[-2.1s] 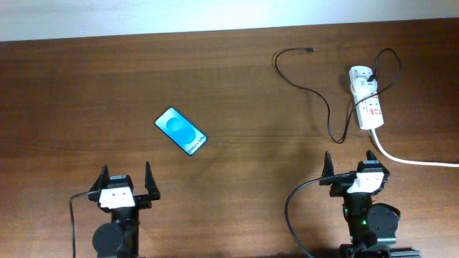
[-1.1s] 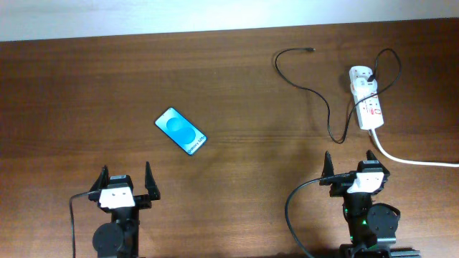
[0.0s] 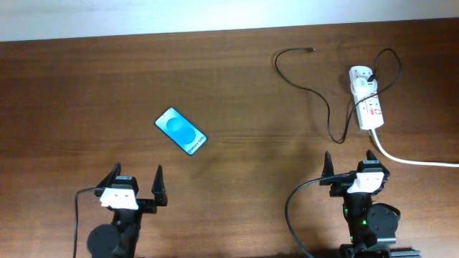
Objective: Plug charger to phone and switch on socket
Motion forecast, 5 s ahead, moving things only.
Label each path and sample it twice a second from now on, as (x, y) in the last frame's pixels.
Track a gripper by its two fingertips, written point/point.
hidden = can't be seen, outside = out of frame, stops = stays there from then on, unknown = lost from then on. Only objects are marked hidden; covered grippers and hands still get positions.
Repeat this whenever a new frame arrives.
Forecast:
blue-screen smartphone: (181, 131) (181, 131) (181, 131) (181, 131) (181, 131) (181, 131) (183, 129) (191, 126) (206, 124) (217, 128) (222, 132)
robot's left gripper: (120, 166)/(159, 167) (119, 151)/(158, 153) (150, 142)/(182, 153) (135, 93)/(169, 80) (163, 125)/(187, 104) (170, 140)/(193, 119) (173, 139)/(189, 123) (182, 128)/(199, 110) (199, 129)/(215, 109) (213, 132)/(229, 113) (217, 135)/(235, 117)
robot's right gripper: (328, 153)/(367, 152) (328, 153)/(367, 152) (328, 153)/(367, 152) (328, 153)/(367, 152) (328, 153)/(367, 152) (328, 153)/(367, 152) (328, 153)/(367, 152) (308, 159)/(324, 158) (264, 144)/(274, 147) (217, 125)/(232, 129) (225, 129)/(227, 130)

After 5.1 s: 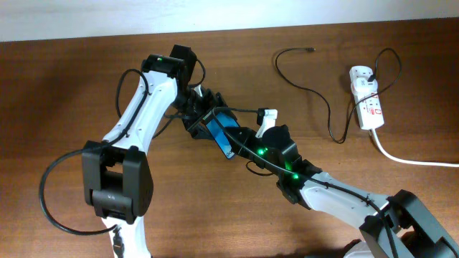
blue-screen smartphone: (223, 133) (222, 133) (229, 128) (212, 140) (200, 144) (197, 139) (197, 136) stops
black charger cable: (328, 108) (328, 108) (328, 108) (328, 108) (328, 108) (328, 108) (328, 108) (328, 108) (328, 108) (328, 108) (334, 123)
robot's left gripper: (216, 135)/(235, 118) (212, 133)/(237, 111) (122, 121)/(152, 105) (175, 158)/(179, 130) (193, 141)/(195, 127) (198, 135)/(198, 134) (200, 130)/(200, 129) stops
robot's right gripper: (226, 130)/(227, 130) (225, 130)/(225, 131) (234, 128)/(234, 128) (216, 140)/(216, 141) (202, 145)/(202, 145) (200, 139)/(200, 151) (231, 140)/(250, 155) (262, 133)/(287, 143) (268, 135)/(296, 145) (281, 66)/(311, 74) (275, 72)/(289, 73)

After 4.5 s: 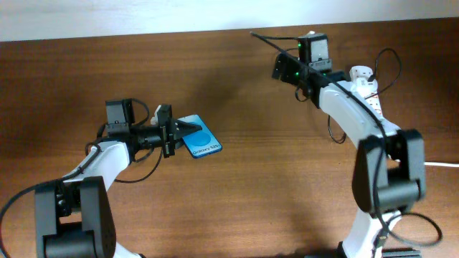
blue-screen smartphone: (198, 136) (198, 136) (198, 135) (198, 135) (198, 135) (197, 132) (195, 125) (195, 125) (194, 123) (197, 124) (199, 123)
black charger cable: (328, 108) (335, 124) (337, 139) (331, 143) (331, 143) (333, 140) (336, 135) (320, 141) (316, 142) stops
robot's left gripper: (200, 130)/(200, 129) (199, 129)/(199, 128) (199, 129)/(199, 128) (199, 129)/(199, 128) (199, 129)/(199, 128) (199, 118)/(199, 118) (199, 117)/(199, 116) (199, 117)/(199, 116) (199, 115)/(199, 115) (203, 115)/(203, 115) (204, 116)/(204, 116)
robot's right gripper: (278, 63)/(308, 70) (278, 74)/(287, 74) (264, 158)/(276, 154) (245, 125)/(268, 136) (249, 120)/(260, 129) (264, 134)/(264, 134) (272, 164)/(272, 164) (223, 173)/(223, 173) (214, 173)/(214, 173) stops

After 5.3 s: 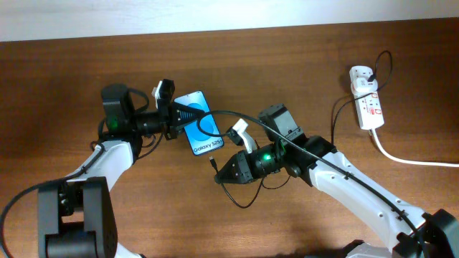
robot's right gripper: (217, 180)/(217, 180) (217, 174)/(217, 174) (216, 173)/(217, 173) (217, 173)/(217, 173) (217, 174)/(217, 174) (216, 173)/(217, 173) (217, 174)/(217, 174) (217, 172)/(217, 172) stops

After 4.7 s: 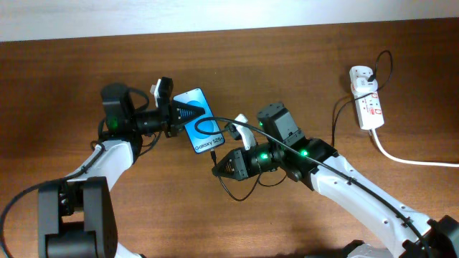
blue-screen smartphone: (199, 120) (199, 122) (195, 118) (192, 115) (191, 115) (193, 114) (194, 111) (197, 109) (223, 109) (246, 115) (230, 138)
black charger cable: (316, 142) (322, 138) (321, 139) (319, 139) (319, 139) (319, 139) (319, 138) (318, 138) (324, 141) (327, 146) (319, 148)
robot's left gripper: (204, 113)/(204, 113) (204, 114)/(204, 114) (189, 105)/(189, 104) (197, 108)/(197, 107) (196, 107)/(196, 106) (199, 106)/(199, 105) (198, 105)/(198, 105) (200, 99)/(200, 98) (214, 105)/(214, 104) (255, 113)/(255, 113) (235, 131)/(236, 131)
robot's right gripper: (214, 170)/(215, 170) (222, 154)/(223, 153) (222, 166)/(222, 166) (213, 159)/(213, 159) (215, 155)/(215, 155) (216, 154)/(216, 154) (213, 150)/(213, 150) (211, 144)/(211, 144) (235, 148)/(253, 140) (295, 147)/(326, 139) (278, 143)/(308, 146)

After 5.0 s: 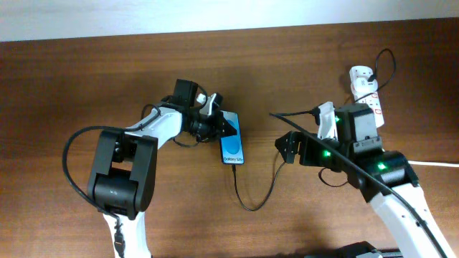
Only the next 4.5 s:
robot's left gripper: (235, 131)/(236, 131) (227, 135)/(235, 131) (224, 139)/(237, 136) (189, 137)/(218, 131) (91, 25)/(146, 21) outside outside/(57, 189) (15, 195)/(82, 177) (29, 187)/(93, 174) (41, 181)/(100, 176)
robot's right gripper: (278, 143)/(308, 146) (276, 142)/(306, 146) (276, 141)/(306, 145) (284, 140)/(301, 142) (350, 135)/(350, 135) (397, 121)/(397, 121) (373, 92)/(373, 93) (375, 92)/(375, 92) (373, 94)/(373, 94) (362, 107)/(363, 107)

